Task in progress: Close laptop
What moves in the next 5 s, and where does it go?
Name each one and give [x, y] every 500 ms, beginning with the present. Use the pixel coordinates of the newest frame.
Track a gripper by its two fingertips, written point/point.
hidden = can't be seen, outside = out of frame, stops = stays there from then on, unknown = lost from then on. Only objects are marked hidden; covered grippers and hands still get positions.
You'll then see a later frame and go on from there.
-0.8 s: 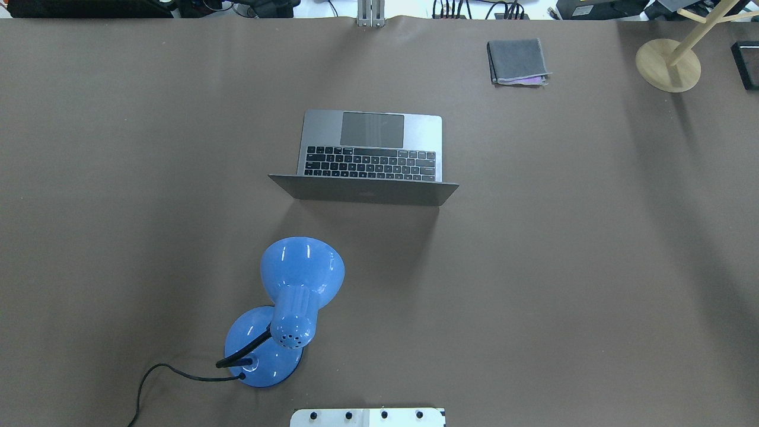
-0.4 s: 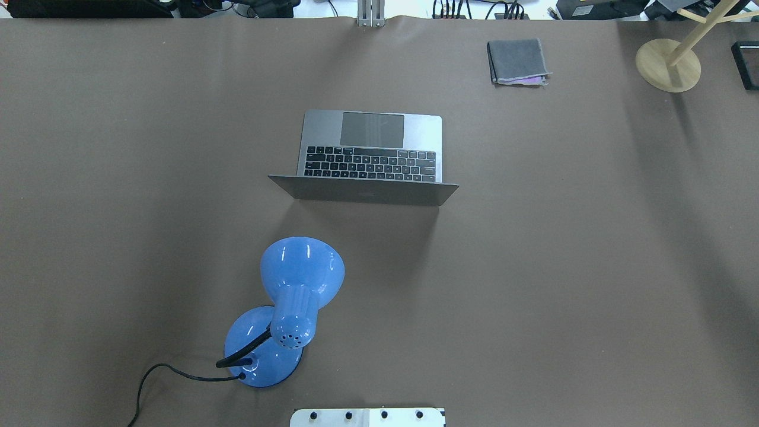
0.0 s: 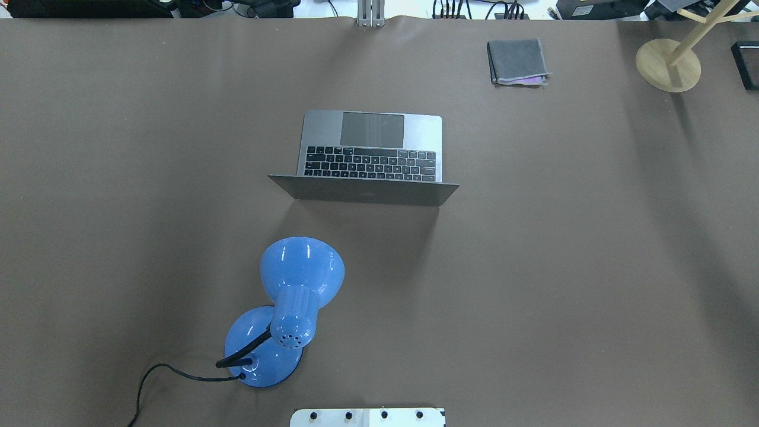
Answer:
robot's left gripper: outside outside outside outside outside outside [117, 177]/[153, 172] [225, 211]/[225, 211] [256, 222]/[256, 222] [273, 210]/[273, 210] [281, 189]/[281, 189]
robot's right gripper: outside outside outside outside outside [638, 182]/[686, 177] [519, 216]/[553, 217] [476, 233]/[476, 233] [455, 230]/[455, 230] [451, 218]/[451, 218] [448, 202]/[448, 202]

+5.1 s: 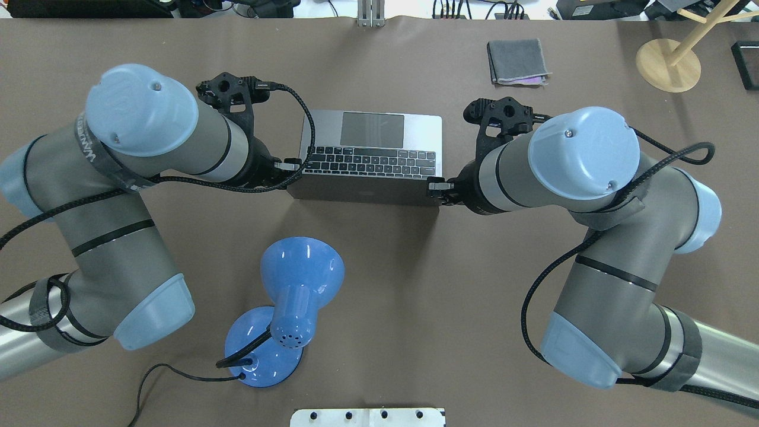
robot's left gripper: [283, 184]/[283, 184] [287, 163]/[287, 163] [297, 130]/[297, 130] [306, 114]/[306, 114] [301, 122]/[301, 122] [291, 102]/[291, 102] [141, 80]/[141, 80] outside outside outside outside
robot's right gripper: [446, 199]/[446, 199] [435, 175]/[435, 175] [430, 135]/[430, 135] [425, 119]/[425, 119] [423, 127]/[423, 127] [428, 114]/[428, 114] [574, 73]/[574, 73] [743, 122]/[758, 121] outside outside outside

